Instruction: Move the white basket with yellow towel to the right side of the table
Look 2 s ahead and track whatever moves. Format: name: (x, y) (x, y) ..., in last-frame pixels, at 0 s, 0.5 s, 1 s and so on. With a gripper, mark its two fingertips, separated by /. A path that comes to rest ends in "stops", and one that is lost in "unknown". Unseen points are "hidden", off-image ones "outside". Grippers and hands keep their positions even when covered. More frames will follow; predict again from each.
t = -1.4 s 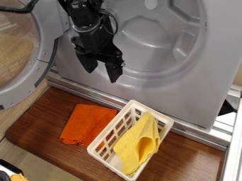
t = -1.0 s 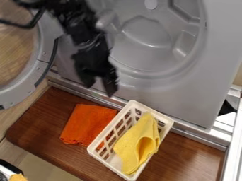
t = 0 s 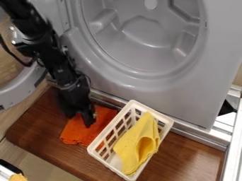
white plastic basket: (130, 139) (130, 139) (130, 139) (134, 141) (153, 149)
yellow towel: (138, 144) (138, 144) (138, 144) (142, 145) (161, 152)
orange cloth: (88, 126) (89, 126) (89, 127) (99, 130) (114, 138)
black robot gripper: (70, 117)/(88, 127) (75, 122)/(93, 132) (75, 124)/(93, 134) (86, 126)/(104, 137) (104, 134)/(121, 146)

